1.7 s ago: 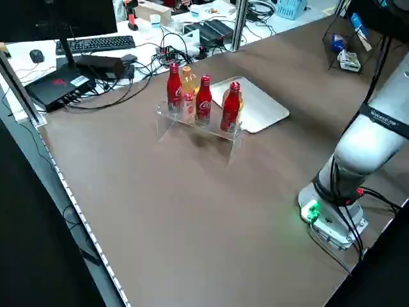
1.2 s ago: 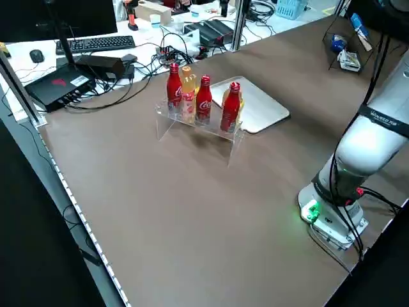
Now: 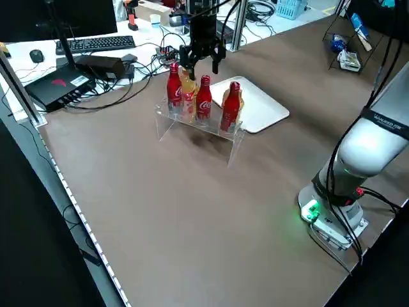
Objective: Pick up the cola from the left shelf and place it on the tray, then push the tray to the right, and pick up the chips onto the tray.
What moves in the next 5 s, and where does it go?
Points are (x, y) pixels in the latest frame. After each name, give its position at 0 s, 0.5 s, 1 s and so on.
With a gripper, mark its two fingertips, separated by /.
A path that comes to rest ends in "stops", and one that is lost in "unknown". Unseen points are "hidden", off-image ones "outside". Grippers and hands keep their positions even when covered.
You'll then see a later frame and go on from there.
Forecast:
red cola bottle: (204, 101) (203, 99) (203, 96) (206, 92) (222, 84) (238, 76) (245, 76) (244, 84) stops
left gripper: (192, 79)/(215, 73) (195, 78)/(214, 73) (198, 77)/(212, 73) (204, 75)/(213, 72) (221, 67)/(229, 65) (238, 60)/(245, 58) (243, 55)/(251, 52) (238, 52)/(250, 46) (236, 43)/(251, 37) (235, 31)/(254, 26) (227, 52)/(246, 47)

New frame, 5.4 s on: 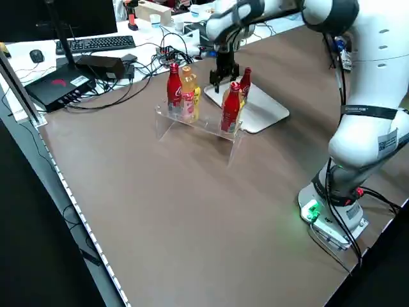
red cola bottle: (244, 86) (244, 86) (243, 86) (244, 85) (252, 83) (277, 77) (295, 73) (302, 72) stops
white rectangular tray: (247, 104) (247, 104) (246, 104) (247, 103) (255, 100) (278, 94) (295, 89) (302, 88) stops
teal chips pack: hidden hidden hidden hidden hidden (319, 35) (313, 54) (308, 71) stops
left gripper: (217, 92)/(233, 88) (219, 107)/(231, 101) (220, 109)/(228, 105) (223, 107)/(227, 105) (233, 103)/(237, 101) (258, 98)/(262, 96) (276, 95)/(279, 93) (274, 86)/(281, 82) (259, 67)/(271, 61) (250, 45)/(265, 40) (240, 23)/(258, 19)
right gripper: outside outside outside outside outside (317, 31)/(323, 31) (311, 50)/(317, 51) (306, 66)/(312, 66) (306, 63)/(313, 64) (308, 56)/(316, 56) (310, 48)/(318, 48)

